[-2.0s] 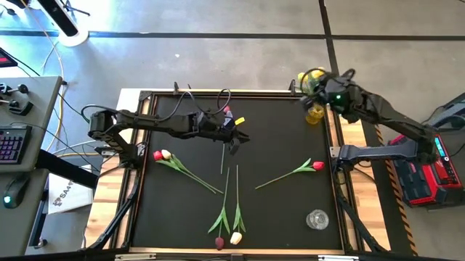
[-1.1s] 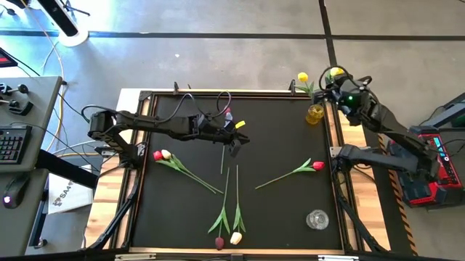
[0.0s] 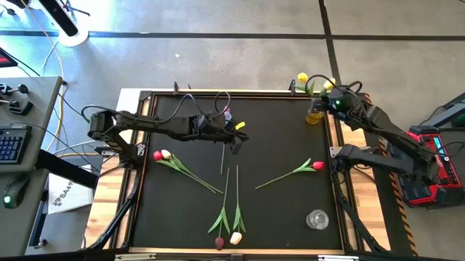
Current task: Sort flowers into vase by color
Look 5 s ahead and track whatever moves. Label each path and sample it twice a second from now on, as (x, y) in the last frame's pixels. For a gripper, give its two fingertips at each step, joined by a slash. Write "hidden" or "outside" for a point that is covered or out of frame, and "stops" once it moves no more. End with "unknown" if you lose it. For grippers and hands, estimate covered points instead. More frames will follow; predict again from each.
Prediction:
left gripper: (248, 136)/(248, 140) (248, 137)/(248, 141) (240, 137)/(237, 141) (233, 136)/(227, 140) (231, 134)/(224, 138) (230, 135)/(221, 138) (230, 141)/(221, 143) stops
right gripper: (312, 101)/(316, 106) (318, 96)/(320, 104) (320, 99)/(323, 109) (318, 104)/(320, 113) (311, 106)/(313, 114) (303, 110)/(306, 116) stops

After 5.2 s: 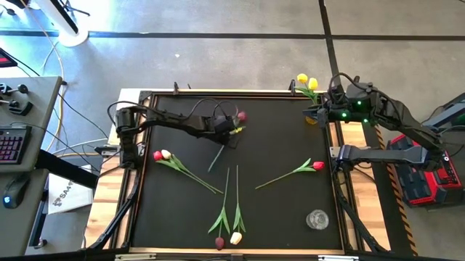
purple tulip: (229, 136) (259, 113) (265, 107) (265, 109) (278, 107) (298, 102) (320, 94) (329, 87) (323, 89) (317, 91) (315, 92)
left gripper: (227, 140)/(225, 141) (255, 122)/(254, 124) (261, 118)/(260, 121) (261, 119)/(261, 122) (260, 125)/(260, 129) (259, 131)/(259, 136) (257, 129)/(257, 133) (256, 124)/(257, 129) (254, 125)/(255, 129) (252, 126)/(252, 130) (242, 142)/(239, 146)
right gripper: (302, 112)/(304, 116) (295, 113)/(294, 118) (271, 111)/(269, 119) (260, 114)/(256, 118) (271, 111)/(268, 114) (292, 108)/(290, 111) (313, 103)/(313, 106) (320, 97)/(321, 101) (321, 96)/(323, 100) (322, 94)/(324, 100) (326, 88)/(328, 100)

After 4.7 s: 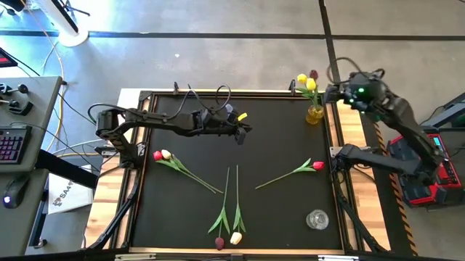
purple tulip: (222, 217) (222, 217) (222, 217) (222, 217) (222, 217) (222, 217) (222, 217) (222, 217) (223, 218) (227, 215) (239, 189)
white tulip: (238, 215) (238, 215) (238, 215) (238, 215) (238, 215) (238, 215) (238, 215) (238, 215) (239, 215) (242, 214) (250, 204)
left gripper: (251, 127)/(251, 130) (235, 152)/(231, 157) (225, 168)/(219, 173) (225, 177)/(219, 182) (228, 181)/(221, 186) (229, 185)/(220, 189) (230, 188)/(220, 192) (230, 192)/(222, 193) (227, 195)/(224, 196) (225, 193)/(222, 194) (230, 174)/(228, 176)
right gripper: (322, 93)/(325, 100) (329, 84)/(331, 101) (327, 85)/(328, 101) (321, 87)/(323, 103) (318, 89)/(320, 104) (317, 90)/(319, 105) (316, 93)/(319, 107) stops

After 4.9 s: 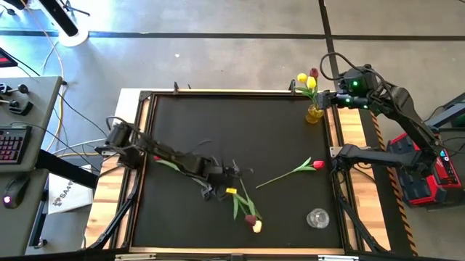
purple tulip: (236, 198) (251, 154) (256, 118) (257, 94) (261, 100) (267, 99) (283, 95) (329, 82) (349, 83) (344, 93) (344, 96)
left gripper: (227, 180)/(225, 182) (241, 149)/(240, 152) (250, 125)/(249, 127) (254, 110)/(254, 113) (255, 118)/(255, 121) (257, 126)/(257, 130) (258, 132)/(258, 137) (257, 132)/(257, 138) (259, 131)/(259, 137) (258, 136)/(259, 143) (258, 135)/(259, 142)
right gripper: (316, 96)/(319, 109) (312, 95)/(313, 109) (301, 95)/(299, 109) (283, 97)/(279, 111) (261, 106)/(257, 119) (265, 106)/(263, 114) (279, 105)/(277, 107) (322, 96)/(321, 99) (337, 96)/(338, 99) (331, 102)/(333, 105) (330, 104)/(331, 107)

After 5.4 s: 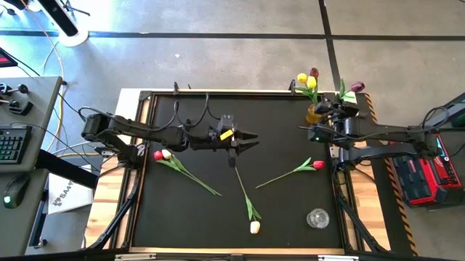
purple tulip: (341, 98) (337, 103) (332, 107) (327, 109) stops
left gripper: (258, 136)/(259, 143) (257, 135)/(259, 142) (257, 134)/(259, 141) (257, 134)/(259, 141) (255, 140)/(256, 146) (244, 153)/(244, 159) (229, 164)/(227, 171) (228, 168)/(225, 176) (227, 170)/(224, 177) (226, 167)/(223, 175) (225, 165)/(222, 172)
right gripper: (327, 105)/(328, 108) (324, 106)/(327, 111) (322, 103)/(325, 111) (322, 96)/(324, 106) (308, 101)/(310, 110) (280, 122)/(283, 128) (263, 161)/(268, 168) (267, 176)/(272, 184) (277, 173)/(281, 182) (282, 171)/(284, 177) (285, 169)/(286, 173)

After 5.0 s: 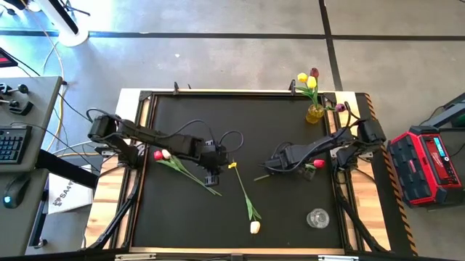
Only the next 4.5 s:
red tulip: (296, 168) (288, 164) (271, 148) (252, 124) (248, 120) (248, 128) (250, 142) (251, 151) (250, 154) (251, 155)
left gripper: (225, 165)/(222, 172) (228, 159)/(225, 166) (238, 153)/(237, 161) (254, 145)/(254, 154) (261, 137)/(261, 149) (263, 134)/(263, 147) (261, 145)/(260, 157) (258, 155)/(256, 166) (256, 160)/(254, 169) (255, 162)/(254, 169)
right gripper: (285, 169)/(286, 173) (282, 166)/(284, 169) (271, 155)/(273, 158) (257, 138)/(259, 141) (253, 133)/(255, 136) (251, 135)/(253, 138) (250, 143)/(252, 146) (249, 149)/(251, 153) (247, 152)/(249, 156) (247, 150)/(250, 157)

